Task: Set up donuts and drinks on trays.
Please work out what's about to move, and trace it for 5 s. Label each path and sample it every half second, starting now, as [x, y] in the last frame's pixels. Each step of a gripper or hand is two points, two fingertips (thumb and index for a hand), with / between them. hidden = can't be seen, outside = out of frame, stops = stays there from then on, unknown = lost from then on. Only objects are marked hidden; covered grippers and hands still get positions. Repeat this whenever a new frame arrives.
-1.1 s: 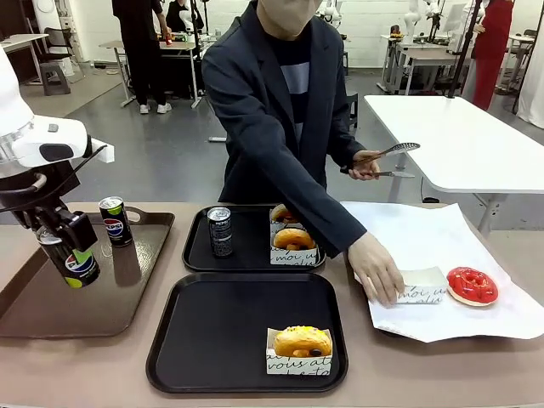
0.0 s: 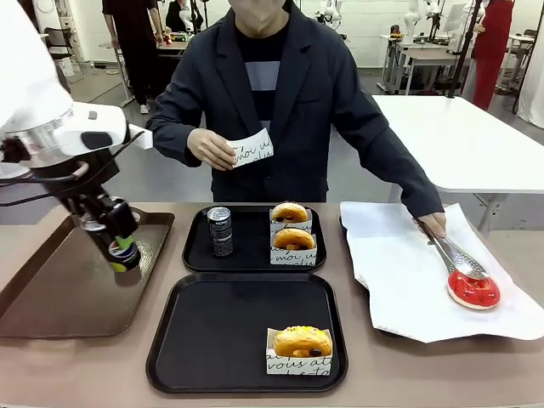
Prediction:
black and green Pepsi can: [111, 240] [173, 243] [206, 259] [220, 273] [196, 287] [103, 304] [105, 292] [155, 275] [197, 264] [210, 274] [210, 284]
white printed paper box: [249, 149] [252, 159] [255, 163] [266, 174] [295, 232] [298, 299] stops
red glazed donut: [473, 289] [367, 181] [289, 149] [267, 161] [293, 216] [299, 289] stops
metal serving tongs: [450, 250] [376, 176] [326, 150] [317, 132] [351, 107] [360, 110] [350, 115] [325, 123] [312, 125] [315, 125] [322, 131]
hand on the left: [235, 152]/[235, 161] [238, 161]/[240, 171] [239, 162]/[242, 173] [248, 171]/[251, 183] [274, 226]/[275, 243] [276, 270]/[275, 291] [264, 221]/[262, 241] outside outside outside outside
hand on the right: [426, 232]/[442, 238] [378, 168]/[385, 183] [337, 142]/[338, 158] [331, 133]/[329, 147] [351, 127]/[356, 131] [352, 129]/[360, 132] [343, 135]/[348, 142] [318, 140]/[323, 148] [305, 141]/[310, 150] [308, 142]/[312, 150] [316, 147]/[320, 157]
robot's left gripper: [129, 245]/[106, 233] [190, 244]/[168, 235] [226, 263]/[204, 252] [235, 277]/[214, 267] [219, 289]/[199, 277] [107, 310]/[88, 292] [111, 300]/[91, 284] [158, 282]/[138, 268] [214, 265]/[192, 256] [226, 277]/[203, 270] [223, 287]/[200, 279]

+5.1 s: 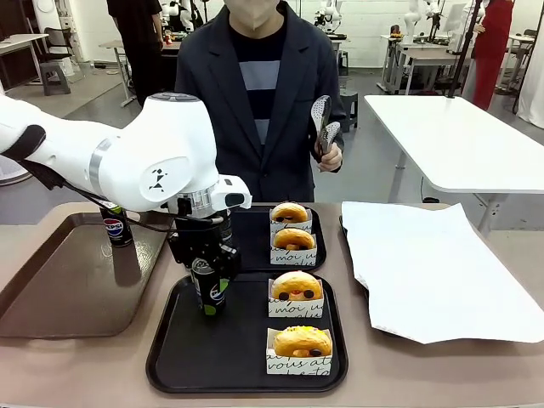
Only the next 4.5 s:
robot's left gripper: [223, 289]/[200, 281] [227, 290]/[199, 279] [232, 281]/[195, 269] [224, 267]/[185, 255] [219, 268]/[178, 256] [220, 268]/[179, 256] [206, 240]/[166, 235] [123, 210]/[95, 226] [48, 197]/[41, 232] [29, 216]/[27, 254]

